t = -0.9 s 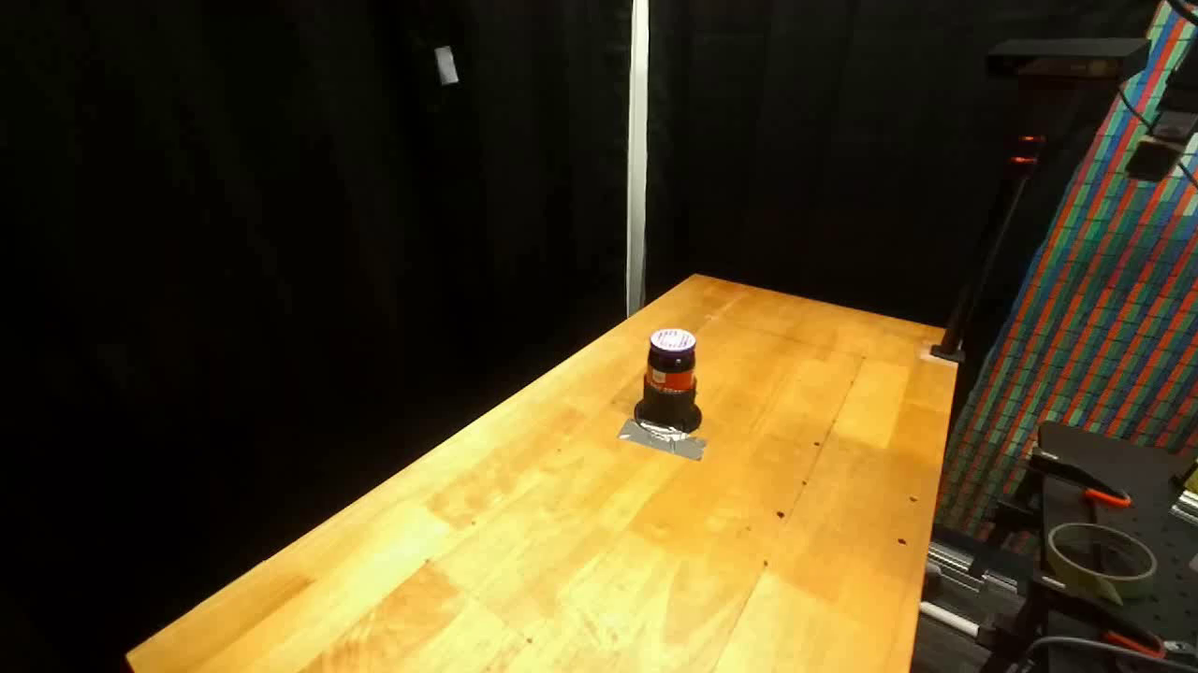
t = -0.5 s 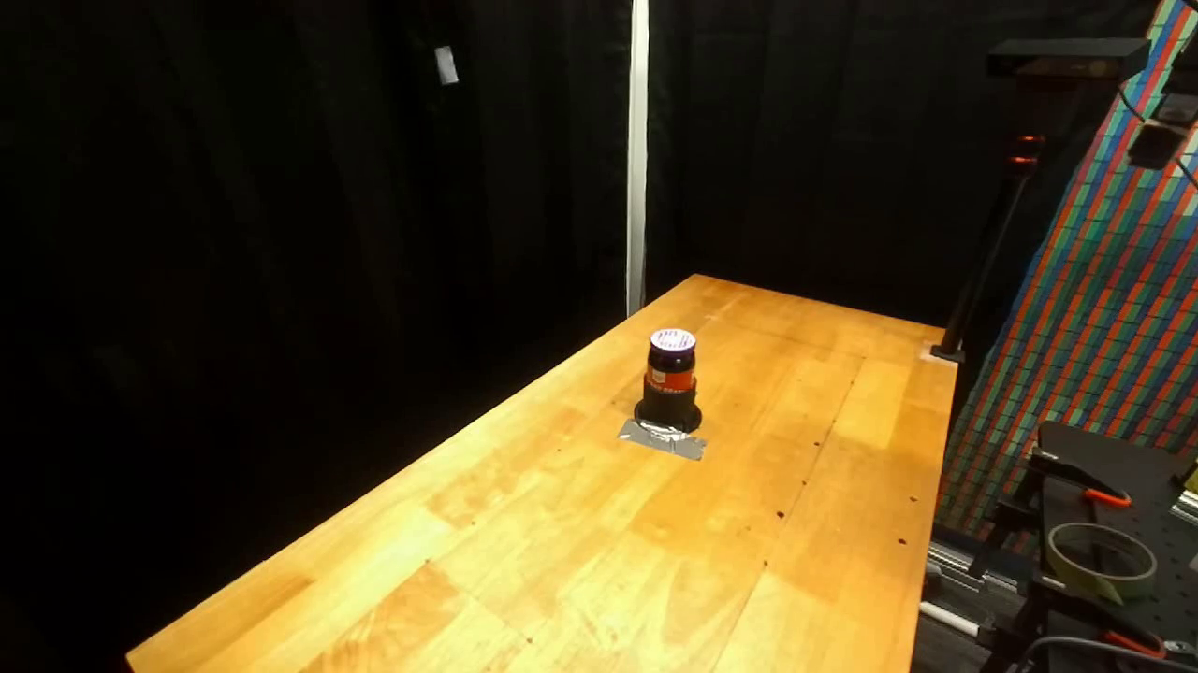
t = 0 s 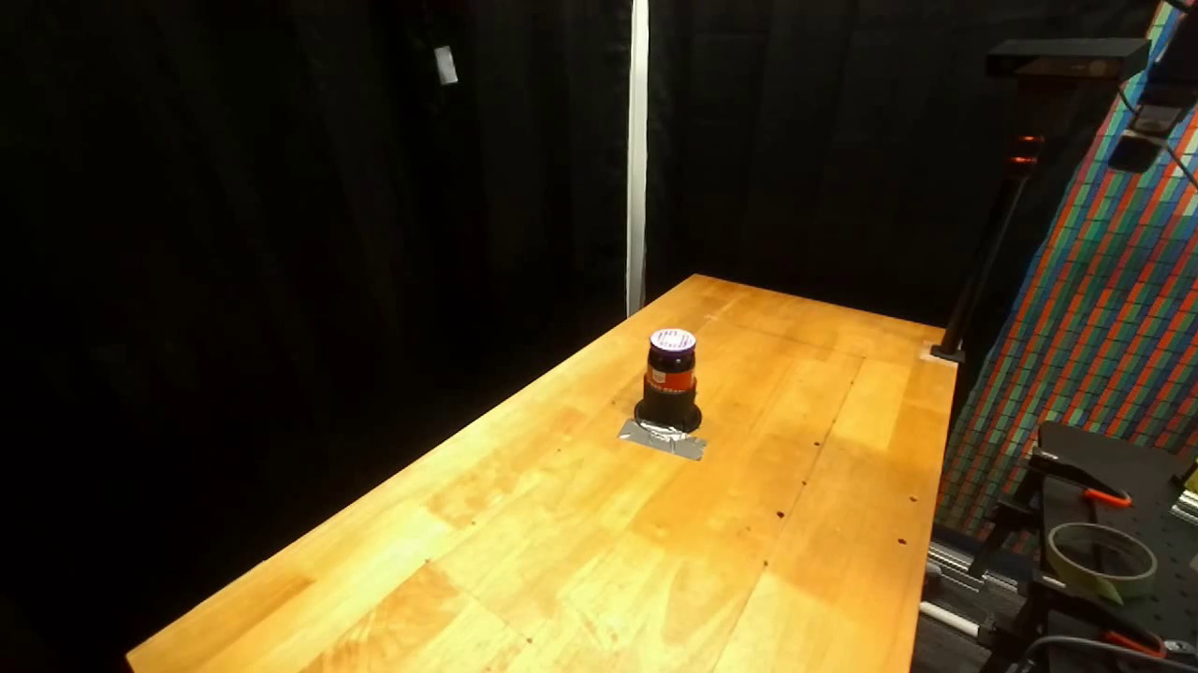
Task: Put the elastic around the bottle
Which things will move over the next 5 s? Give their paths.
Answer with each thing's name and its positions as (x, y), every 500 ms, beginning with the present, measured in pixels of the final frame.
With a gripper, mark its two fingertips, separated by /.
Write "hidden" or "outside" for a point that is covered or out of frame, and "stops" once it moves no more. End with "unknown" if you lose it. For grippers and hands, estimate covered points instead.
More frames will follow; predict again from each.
thin elastic band: (1144, 136) (972, 184) (774, 211) (683, 259) (660, 296) (661, 325) (663, 340) (670, 347) (686, 355) stops
gripper: (1119, 168)/(1116, 168) (989, 184)/(958, 207) (789, 202)/(739, 228) (696, 255)/(646, 280) (680, 291)/(632, 313) (685, 318)/(639, 341) (685, 331)/(640, 354) (692, 340)/(648, 363) (712, 345)/(667, 367) (715, 358)/(671, 379) (703, 370)/(681, 380)

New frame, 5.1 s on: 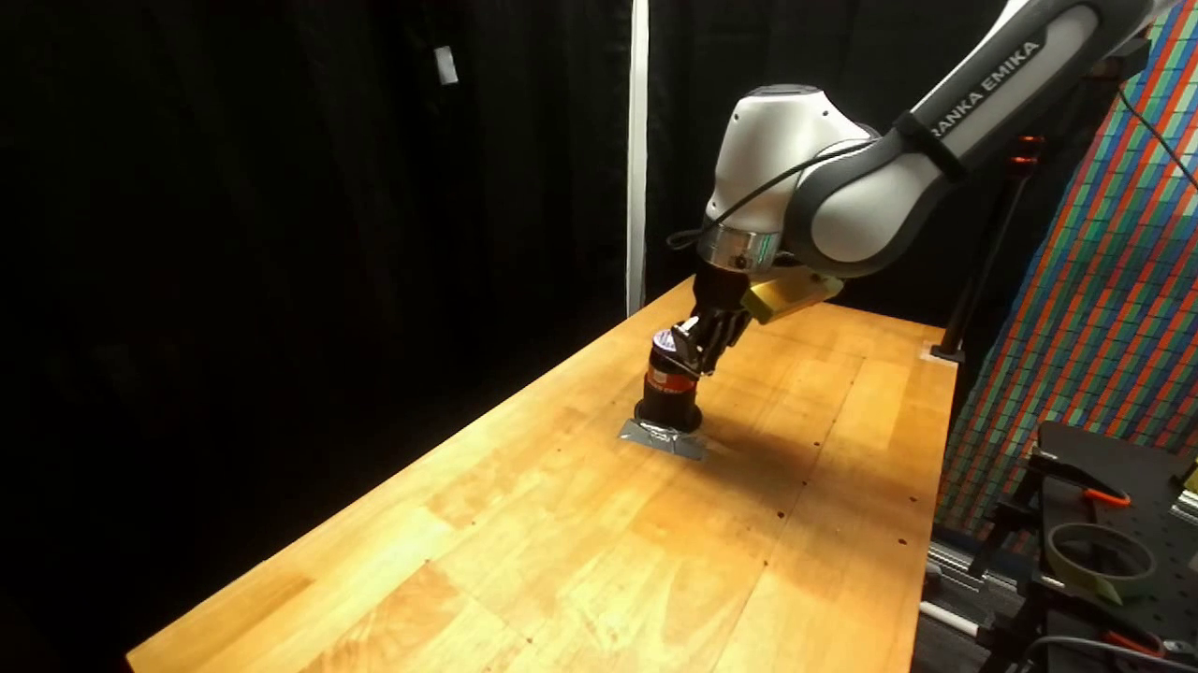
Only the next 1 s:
gripper: (705, 371)/(690, 378) (694, 356)/(694, 357) (701, 352)/(700, 352)

